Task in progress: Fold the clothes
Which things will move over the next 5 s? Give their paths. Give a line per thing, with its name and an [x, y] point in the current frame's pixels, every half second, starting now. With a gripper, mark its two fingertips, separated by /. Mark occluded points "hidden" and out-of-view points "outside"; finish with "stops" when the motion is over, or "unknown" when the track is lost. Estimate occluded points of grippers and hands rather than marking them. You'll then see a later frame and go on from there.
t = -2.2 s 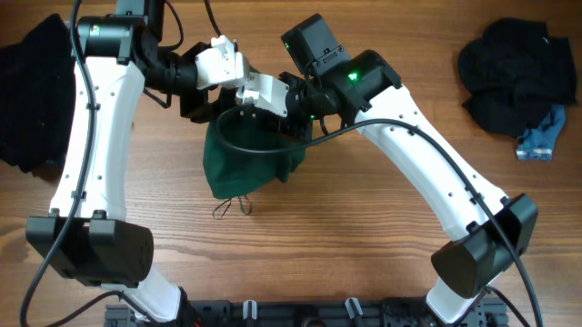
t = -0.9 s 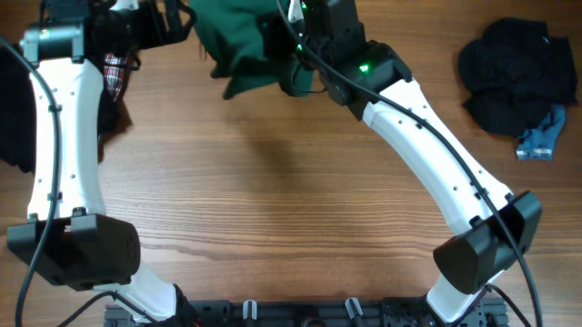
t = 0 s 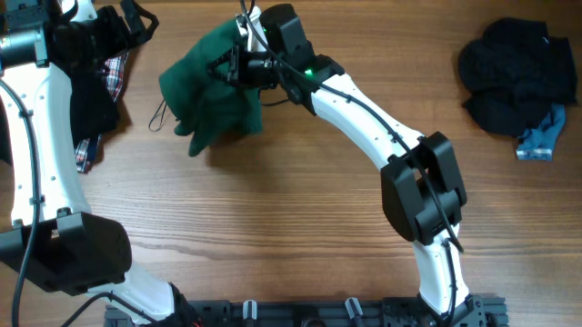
green drawstring shorts: [215, 90] [251, 111] [251, 111] [253, 111] [254, 111] [257, 111] [257, 111] [257, 111] [257, 111] [257, 111] [314, 123]
robot's left gripper: [120, 43]/[156, 22] [120, 43]/[157, 22] [194, 83]/[226, 75] [161, 113]/[191, 98] [171, 112]/[198, 95] [204, 109]/[224, 95] [176, 121]/[196, 105] [185, 115]/[203, 105] [188, 96]/[212, 96] [200, 103]/[219, 96] [275, 115]/[283, 113]
robot's right gripper: [210, 71]/[213, 72] [283, 76]/[319, 82] [291, 80]/[326, 80] [310, 73]/[344, 76] stops

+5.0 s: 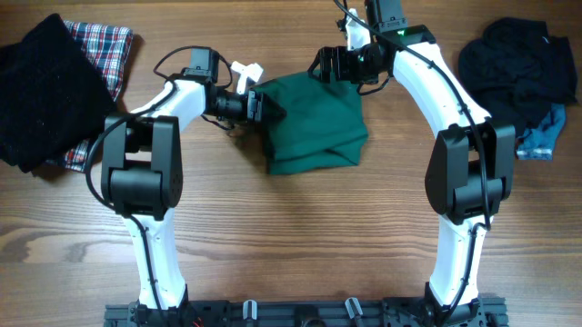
green drawstring shorts: [314, 123] [270, 90] [227, 64] [184, 48] [141, 32] [51, 67] [36, 58] [44, 75] [52, 91] [64, 108] [65, 108]
robot's left gripper: [275, 115]/[283, 113] [262, 88]/[262, 87] [223, 31]/[223, 30] [202, 5]/[203, 5] outside [15, 22]/[16, 21] outside [18, 78]/[19, 77] [27, 130]/[48, 95] [5, 82]/[25, 63] [44, 76]/[70, 51]
robot's right gripper: [310, 74]/[342, 75] [334, 58]/[364, 63] [335, 61]/[365, 68] [335, 64]/[366, 70] [336, 69]/[366, 75] [325, 75]/[355, 79] [320, 76]/[350, 79] [319, 71]/[350, 74] stops

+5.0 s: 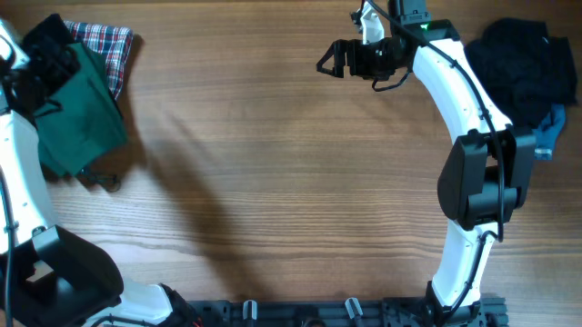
green drawstring shorts: [65, 108] [65, 108] [62, 107] [54, 92] [41, 91] [43, 94] [43, 95] [45, 99] stops
robot's left gripper: [44, 76]/[70, 51] outside/[22, 69] [26, 95]/[26, 94] [3, 56]/[3, 56] outside [2, 83]/[3, 82] [25, 112]/[25, 112] [39, 130]/[39, 130] [4, 88]/[4, 88] [8, 110]/[8, 110] [25, 127]/[25, 127]
robot's right gripper: [318, 67]/[349, 71] [318, 68]/[349, 71] [318, 68]/[349, 71] [318, 68]/[349, 71] [312, 68]/[343, 70] [305, 66]/[336, 66] [305, 63]/[336, 62] [305, 63]/[336, 62] [305, 63]/[336, 62] [305, 66]/[337, 66] [306, 67]/[337, 67]

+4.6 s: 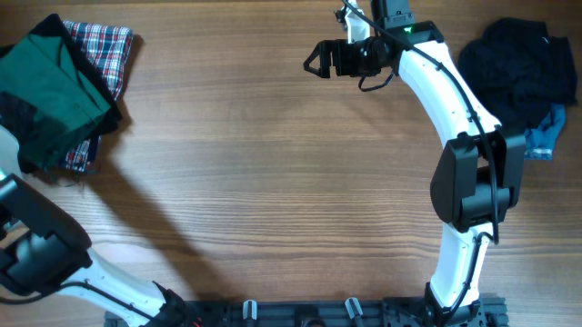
robot's left gripper: [16, 117]/[16, 117] [25, 129]/[25, 129] [37, 146]/[41, 139] [46, 151]/[52, 142] [1, 126]/[22, 95] [189, 70]/[239, 69] [218, 82]/[268, 88] [216, 89]/[266, 94] [150, 20]/[208, 23] [137, 115]/[193, 127] [147, 154]/[198, 163]
robot's right gripper: [306, 66]/[337, 66] [306, 67]/[337, 67] [306, 68]/[338, 67] [306, 69]/[338, 68] [324, 34]/[361, 29] [414, 35]/[461, 33] [428, 34]/[479, 31] stops

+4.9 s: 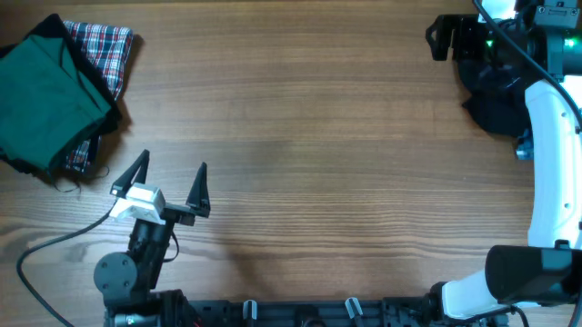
robot's left gripper: [148, 151]/[200, 163] [141, 166]/[188, 165] [146, 175]/[189, 170] stops
robot's right gripper: [428, 33]/[479, 31] [428, 34]/[479, 31] [428, 34]/[479, 31] [428, 34]/[479, 31] [422, 32]/[475, 27] [423, 101]/[486, 81] [401, 163]/[453, 144] [392, 176]/[439, 161] stops

